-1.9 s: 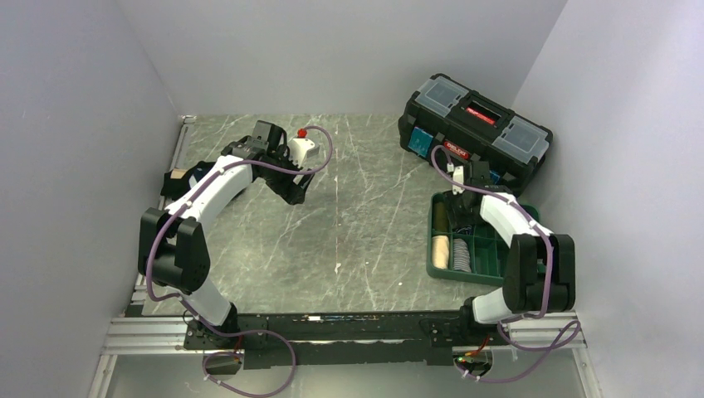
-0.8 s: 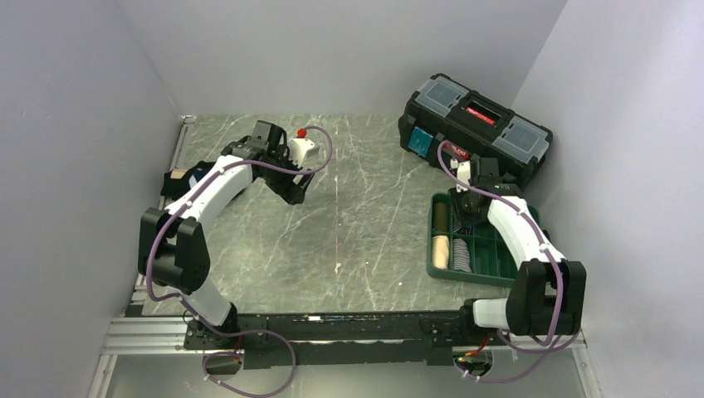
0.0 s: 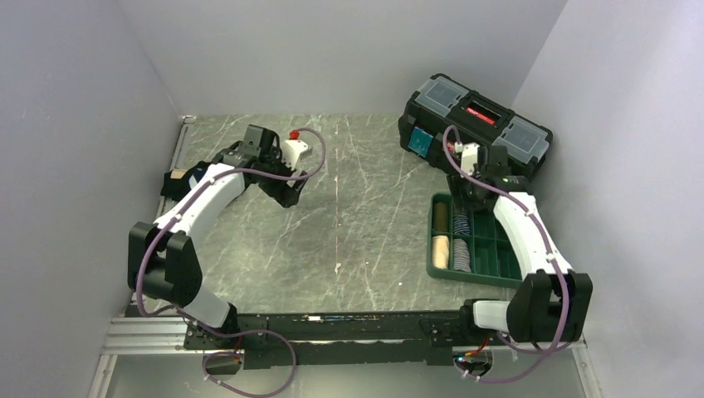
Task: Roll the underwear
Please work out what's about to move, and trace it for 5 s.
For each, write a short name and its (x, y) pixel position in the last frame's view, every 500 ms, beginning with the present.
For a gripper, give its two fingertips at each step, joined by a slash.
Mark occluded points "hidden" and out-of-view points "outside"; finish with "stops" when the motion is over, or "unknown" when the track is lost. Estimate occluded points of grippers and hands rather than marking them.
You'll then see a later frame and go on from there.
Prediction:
navy underwear with orange trim: (217, 185) (217, 185) (217, 185) (217, 185) (217, 185) (217, 185) (207, 159) (204, 140) (204, 153) (190, 152) (200, 180)
robot's left gripper: (277, 184)/(297, 201) (243, 168)/(271, 181) (212, 169)/(243, 176) (192, 183)/(224, 184) (189, 177)/(216, 177) (206, 179)/(217, 179) (206, 157)/(206, 157) (183, 107)/(183, 107) (189, 115)/(189, 115) (135, 98)/(135, 98) (170, 150)/(170, 150)
robot's right gripper: (456, 207)/(474, 202) (458, 190)/(489, 184) (456, 179)/(491, 173) (428, 173)/(455, 160) (392, 201)/(409, 181) (383, 214)/(397, 193) stops

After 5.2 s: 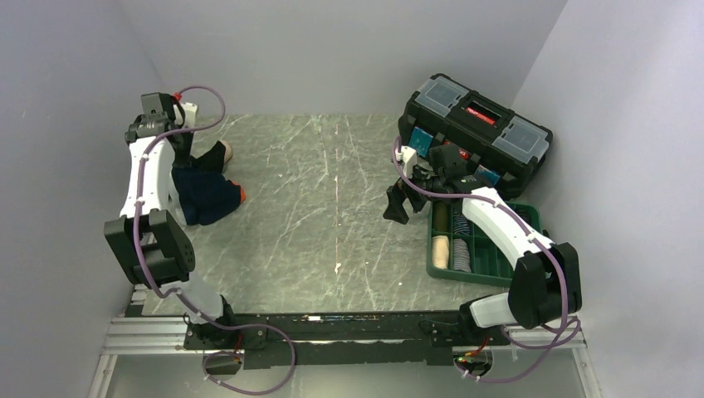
navy underwear with orange trim: (205, 194) (248, 160) (339, 204) (339, 204) (337, 204) (337, 207) (338, 219) (342, 230) stops
robot's left gripper: (179, 164)/(179, 164) (265, 137)/(265, 137) (311, 176)/(326, 198) (326, 178)/(341, 197) (344, 197)/(347, 200) (352, 153)/(352, 153) (344, 255)/(343, 272) (321, 227)/(326, 249) (280, 190)/(296, 201) (295, 200)/(308, 205) (308, 201)/(308, 201)
robot's right gripper: (384, 215)/(399, 194) (384, 215)/(399, 195) (404, 206)/(422, 190) (390, 198)/(408, 185) (396, 198)/(414, 186) (399, 200)/(418, 189) (409, 193)/(429, 181) (382, 216)/(395, 199) (360, 243)/(369, 227) (365, 243)/(367, 241) (388, 237)/(388, 237)

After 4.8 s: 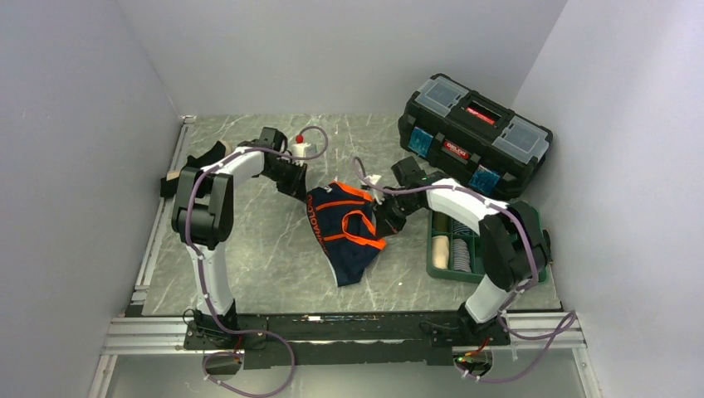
navy underwear with orange trim: (345, 231) (351, 229) (351, 229) (351, 230) (351, 230) (349, 224) (342, 194) (333, 153) (340, 193) (343, 213) (343, 216)
robot's left gripper: (308, 200)/(308, 200) (297, 198)/(297, 198) (291, 202)/(298, 204) (293, 200)/(302, 202) (292, 202)/(300, 204) (298, 202)/(298, 202) (298, 157)/(298, 157) (301, 172)/(301, 172) (298, 186)/(298, 186) (293, 180)/(310, 188) (302, 223)/(309, 234)
robot's right gripper: (377, 236)/(377, 236) (410, 245)/(411, 244) (397, 225)/(407, 212) (354, 197)/(364, 189) (333, 193)/(341, 187) (335, 193)/(335, 193) (347, 137)/(347, 137) (362, 156)/(362, 156) (372, 175)/(372, 175) (372, 178)/(385, 167) (367, 237)/(372, 219)

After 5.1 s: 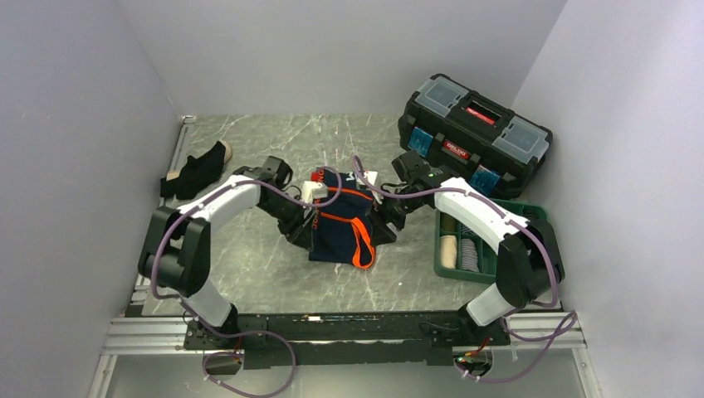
navy underwear with orange trim: (343, 217) (343, 217) (343, 217) (343, 217) (343, 217) (343, 217) (342, 212) (342, 208) (344, 211) (341, 184) (336, 144)
robot's left gripper: (307, 239)/(313, 249) (309, 251)/(315, 260) (313, 252)/(316, 255) (318, 245)/(318, 245) (314, 245)/(314, 245) (314, 247)/(314, 247) (309, 227)/(309, 227) (301, 214)/(301, 214) (312, 225)/(312, 225) (314, 216)/(314, 216) (305, 108)/(305, 108)
robot's right gripper: (371, 243)/(376, 226) (374, 240)/(379, 222) (375, 242)/(380, 224) (370, 256)/(374, 240) (355, 270)/(358, 256) (357, 261)/(357, 260) (355, 224)/(355, 223) (375, 206)/(376, 206) (375, 209)/(375, 209) (381, 197)/(381, 197) (385, 105)/(385, 105)

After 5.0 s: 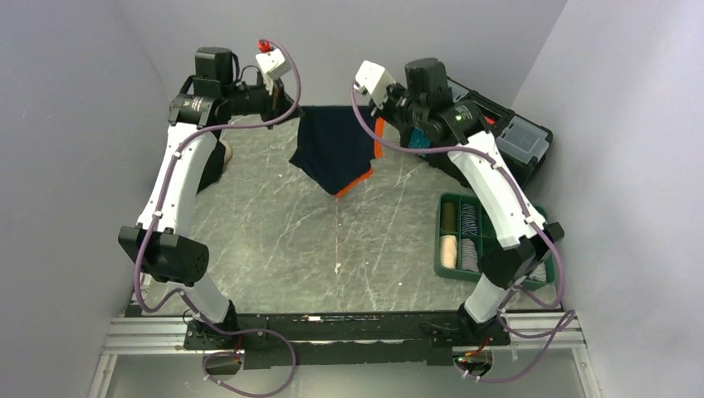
navy underwear with orange trim: (337, 146) (346, 192) (352, 224) (352, 224) (352, 224) (352, 224) (351, 222) stops
robot's left gripper: (305, 112)/(305, 112) (315, 210)/(315, 212) (306, 240)/(311, 261) (312, 193)/(322, 200) (320, 200)/(330, 201) (317, 196)/(329, 197) (312, 186)/(325, 188) (310, 188)/(320, 191) (326, 219)/(334, 222) (331, 228)/(339, 232) (312, 185)/(320, 187)
robot's right gripper: (385, 110)/(385, 109) (383, 192)/(384, 187) (394, 248)/(399, 227) (382, 200)/(393, 188) (367, 201)/(377, 195) (369, 190)/(379, 185) (368, 182)/(378, 177) (354, 170)/(362, 166) (350, 177)/(358, 175) (351, 172)/(360, 168) (359, 171)/(367, 163)

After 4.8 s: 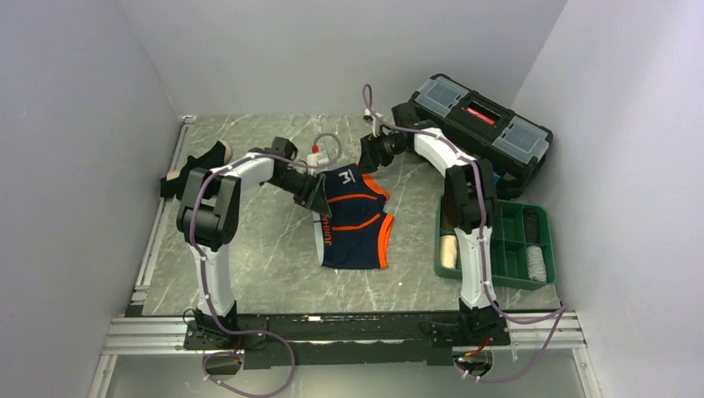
robot's left gripper: (324, 211)/(331, 214) (316, 180)/(324, 179) (317, 186)/(326, 184) (318, 189)/(328, 187) (317, 188)/(327, 185) (315, 184)/(326, 182) (315, 185)/(326, 183) (310, 176)/(323, 180) (296, 181)/(310, 194) (288, 195)/(302, 212) (301, 232)/(308, 261)
robot's right gripper: (356, 173)/(365, 168) (347, 200)/(354, 190) (327, 255)/(329, 240) (324, 277)/(324, 262) (321, 286)/(320, 271) (322, 290)/(319, 274) (321, 266)/(321, 245) (360, 270)/(360, 249) (381, 277)/(381, 261) (381, 272)/(381, 268) (380, 271)/(380, 270)

